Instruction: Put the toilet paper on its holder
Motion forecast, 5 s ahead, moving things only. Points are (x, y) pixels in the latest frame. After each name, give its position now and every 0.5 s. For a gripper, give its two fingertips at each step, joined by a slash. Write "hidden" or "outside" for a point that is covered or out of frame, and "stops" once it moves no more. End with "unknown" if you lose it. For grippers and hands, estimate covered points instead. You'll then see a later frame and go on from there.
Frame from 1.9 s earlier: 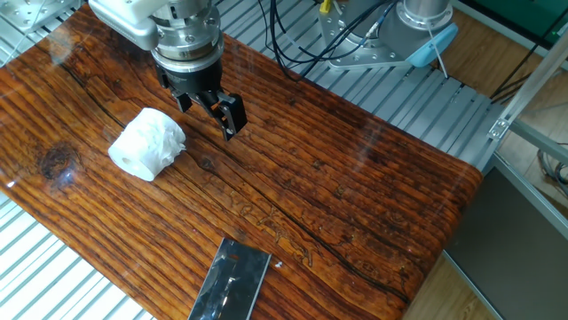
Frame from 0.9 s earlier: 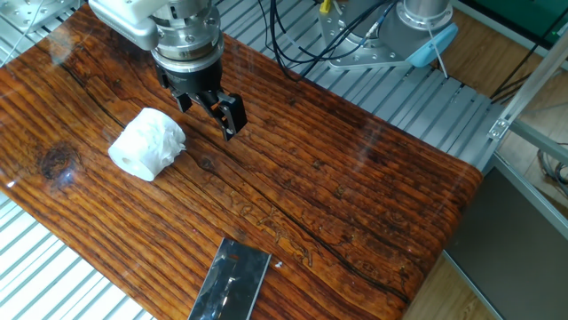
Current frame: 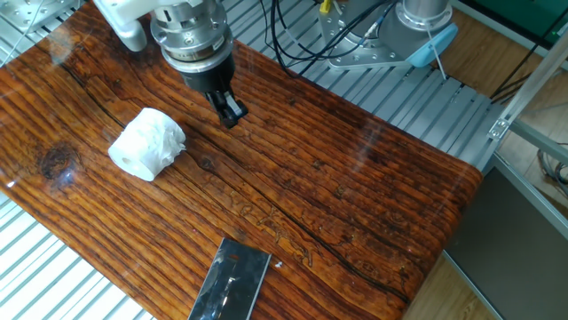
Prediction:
gripper: (230, 118)/(230, 118) (230, 120)/(230, 120) (220, 128)/(217, 125) (212, 130)/(209, 128) (210, 130)/(209, 129) (212, 128)/(211, 127) (211, 126)/(211, 126) (209, 124)/(208, 124) (207, 126)/(202, 120) (189, 126)/(179, 118) (177, 118)/(158, 106)

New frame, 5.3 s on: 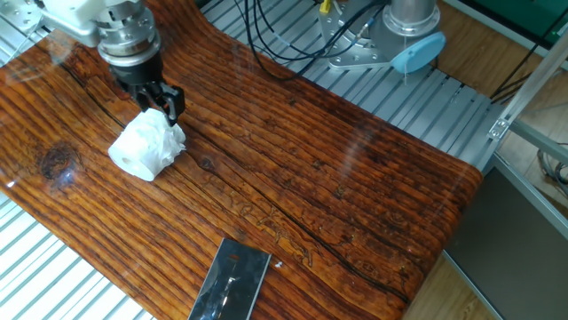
gripper: (173, 123)/(147, 111) (169, 128)/(141, 116) (170, 132)/(140, 121) (165, 131)/(134, 118) (163, 134)/(130, 121) (161, 136)/(128, 124) (159, 141)/(125, 129) (156, 144)/(123, 132) (154, 149)/(121, 138) (151, 153)/(122, 143) (140, 152)/(126, 147)

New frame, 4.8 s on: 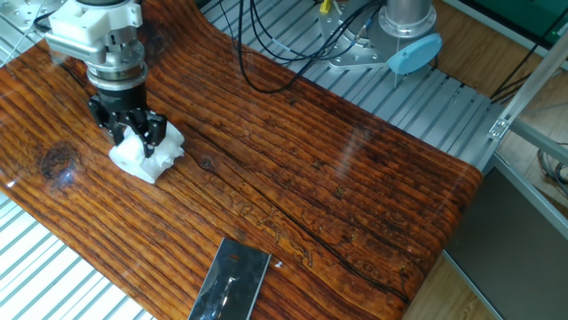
white toilet paper roll: (146, 148) (143, 146) (133, 143) (136, 135) (154, 133) (182, 141) (216, 148) (240, 157) (253, 172) (257, 188) (255, 197)
gripper: (145, 154)/(126, 147) (135, 150)/(126, 146) (123, 146)/(123, 146) (125, 139)/(124, 139) (136, 134)/(136, 134) (169, 142)/(169, 141) (205, 149)/(205, 149) (233, 157)/(233, 156) (249, 172)/(248, 171) (251, 187)/(251, 186) (249, 196)/(249, 196)

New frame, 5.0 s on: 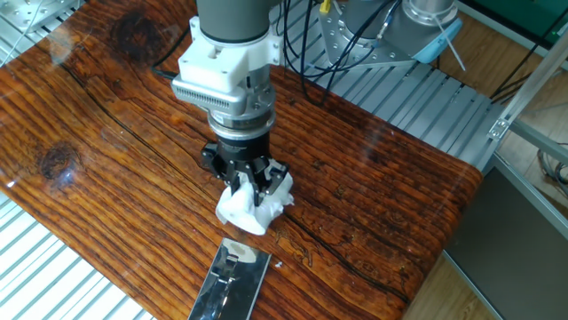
white toilet paper roll: (255, 197) (248, 193) (249, 199) (250, 206) (251, 214) (252, 228) (250, 234) (246, 238) (241, 250) (238, 260) (236, 270)
gripper: (249, 196)/(249, 196) (243, 192)/(242, 192) (240, 195)/(240, 195) (243, 200)/(242, 200) (246, 212)/(245, 212) (247, 225)/(247, 225) (245, 232)/(245, 232) (242, 236)/(241, 236) (238, 246)/(237, 246) (234, 258)/(234, 258) (233, 272)/(232, 272)

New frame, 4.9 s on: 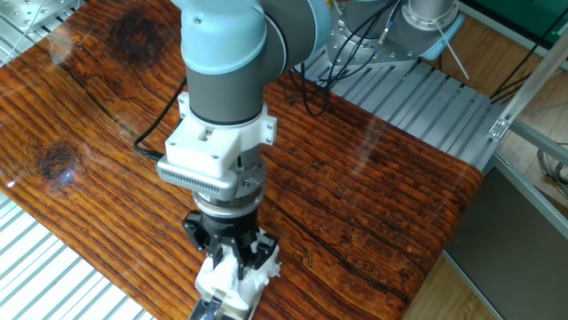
white toilet paper roll: (237, 267) (232, 282) (223, 288) (217, 289) (213, 286) (210, 283) (207, 280) (204, 276) (201, 277) (200, 274) (200, 272)
shiny metal paper holder: (227, 289) (232, 293) (232, 293) (229, 292) (225, 290) (222, 288) (218, 286) (215, 284) (213, 284) (209, 280) (208, 279)
gripper: (233, 268)/(233, 267) (230, 280)/(230, 280) (220, 289)/(220, 289) (210, 293)/(210, 293) (206, 295)/(206, 294) (214, 279)/(199, 272) (213, 272)/(199, 266) (205, 278)/(193, 272) (200, 280)/(189, 274) (199, 276)/(186, 268) (204, 275)/(181, 261)

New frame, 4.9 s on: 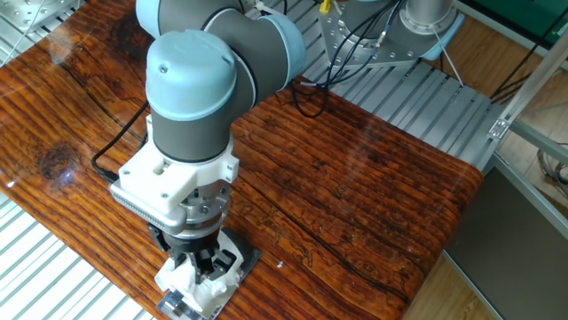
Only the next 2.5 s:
gripper: (203, 275)/(182, 262) (208, 277)/(179, 260) (212, 271)/(178, 252) (198, 251)/(175, 237) (166, 219)/(159, 215) (130, 178)/(129, 178)

